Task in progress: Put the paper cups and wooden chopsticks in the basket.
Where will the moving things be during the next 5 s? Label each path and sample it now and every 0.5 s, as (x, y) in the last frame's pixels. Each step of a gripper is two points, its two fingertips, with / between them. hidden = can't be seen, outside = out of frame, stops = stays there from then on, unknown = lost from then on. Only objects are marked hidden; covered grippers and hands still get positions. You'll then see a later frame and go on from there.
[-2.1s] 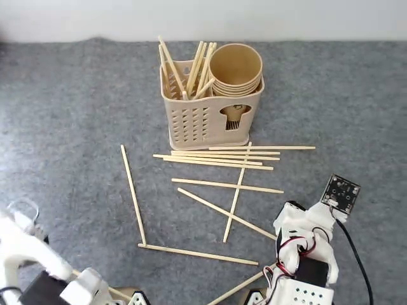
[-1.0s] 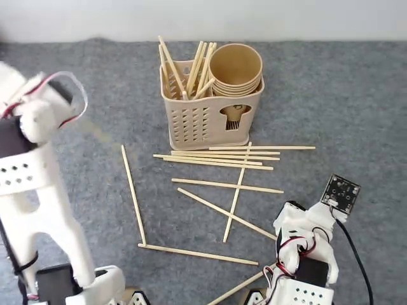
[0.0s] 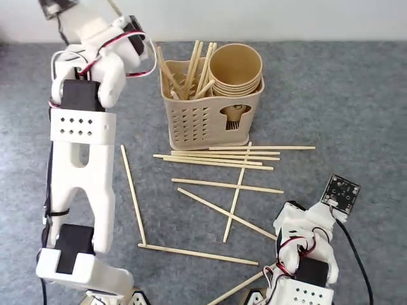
wooden chopstick: (144, 43) (168, 77) (177, 93) stops
wooden chopstick: (134, 195) (134, 195) (134, 195) (134, 195) (132, 197) (129, 199) (128, 195) (136, 155) (149, 79) (169, 55) (167, 57)
left gripper: (126, 18)/(133, 15) (159, 52)/(189, 42) (105, 35)/(148, 20) (106, 112)/(134, 105) (108, 147)/(126, 143) (111, 154)/(122, 151) (114, 150)/(119, 149) (116, 98)/(122, 96) (111, 22)/(120, 19) (122, 0)/(135, 0) (124, 0)/(136, 0)

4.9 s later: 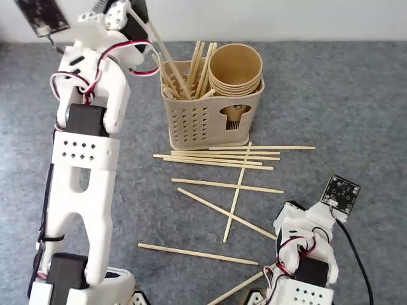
wooden chopstick: (167, 55) (169, 69) (176, 93) (176, 94) (176, 94) (176, 94) (176, 94) (176, 94) (176, 92) stops
wooden chopstick: (226, 156) (226, 156) (226, 156) (226, 156) (226, 156) (226, 156) (226, 156) (226, 156) (229, 155) (238, 157) (249, 161)
wooden chopstick: (218, 164) (218, 164) (218, 164) (218, 164) (218, 164) (218, 164) (218, 164) (218, 164) (219, 161) (223, 170) (230, 186)
wooden chopstick: (228, 186) (228, 186) (228, 186) (228, 186) (228, 186) (228, 186) (228, 186) (228, 186) (229, 182) (230, 190) (230, 207)
wooden chopstick: (231, 215) (231, 215) (231, 215) (231, 215) (231, 215) (231, 215) (231, 215) (231, 215) (233, 212) (236, 216) (239, 225)
left gripper: (122, 0)/(135, 0) (129, 0)/(140, 0) (133, 33)/(162, 27) (111, 98)/(138, 90) (80, 155)/(99, 147) (88, 184)/(104, 177) stops
right gripper: (288, 203)/(293, 201) (288, 203)/(293, 201) (289, 202)/(294, 201) (291, 194)/(297, 193) (285, 175)/(291, 173) (274, 161)/(281, 162) (264, 153)/(274, 158) (261, 151)/(273, 159) (270, 154)/(277, 160) (275, 145)/(279, 149) (276, 128)/(281, 131)

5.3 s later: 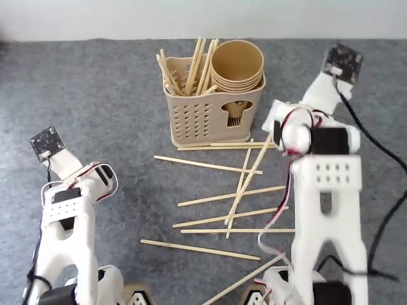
wooden chopstick: (256, 164) (231, 107) (206, 51) hidden hidden hidden (177, 90) stops
right gripper: (277, 118)/(282, 119) (238, 59)/(245, 60) (198, 0)/(207, 0) (178, 0)/(189, 0) (169, 17)/(198, 16) (182, 94)/(203, 85) (195, 172)/(207, 155) (193, 219)/(201, 200) (191, 230)/(198, 208) (191, 229)/(197, 204) (190, 225)/(197, 199)

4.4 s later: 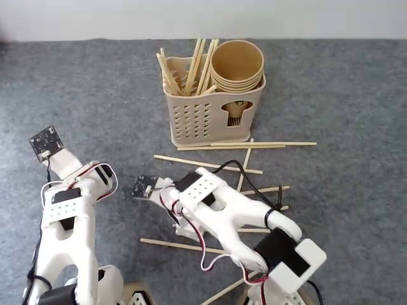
wooden chopstick: (233, 196) (233, 192) (233, 189) (233, 189) (233, 190) (230, 187) (226, 180) (222, 173) (213, 139) (202, 84) (191, 47)
wooden chopstick: (230, 217) (230, 216) (230, 215) (230, 213) (230, 207) (228, 198) (225, 188) (221, 178) (213, 142) (201, 86) (192, 49)
right gripper: (191, 230)/(197, 205) (190, 226)/(197, 200) (190, 225)/(197, 196) (190, 224)/(196, 195) (190, 210)/(194, 195) (188, 193)/(191, 186) (186, 177)/(189, 169) (183, 160)/(187, 153) (178, 116)/(183, 110) (167, 47)/(175, 44) (166, 4)/(177, 2)

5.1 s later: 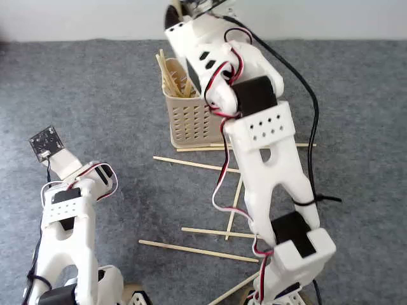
wooden chopstick: (190, 47) (189, 86) stops
wooden chopstick: (192, 48) (191, 86) stops
right gripper: (170, 6)/(181, 3) (183, 29)/(205, 34) (196, 102)/(215, 92) (196, 155)/(211, 140) (195, 208)/(208, 189) (194, 261)/(204, 237) (194, 260)/(203, 231) (193, 258)/(201, 237) (194, 255)/(200, 240) (196, 252)/(200, 243) (196, 252)/(200, 243)

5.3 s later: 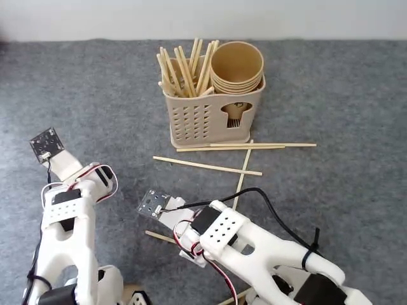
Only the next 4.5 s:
wooden chopstick: (202, 251) (202, 251) (202, 249) (201, 218) (200, 188) (196, 133) (189, 60) hidden (187, 87) (187, 88)
right gripper: (196, 252)/(200, 243) (195, 252)/(199, 244) (193, 249)/(196, 242) (189, 216)/(194, 209) (186, 183)/(191, 177) (178, 121)/(185, 115) (167, 26)/(177, 23) (170, 14)/(183, 14) (184, 52)/(201, 50) (203, 97)/(219, 89)

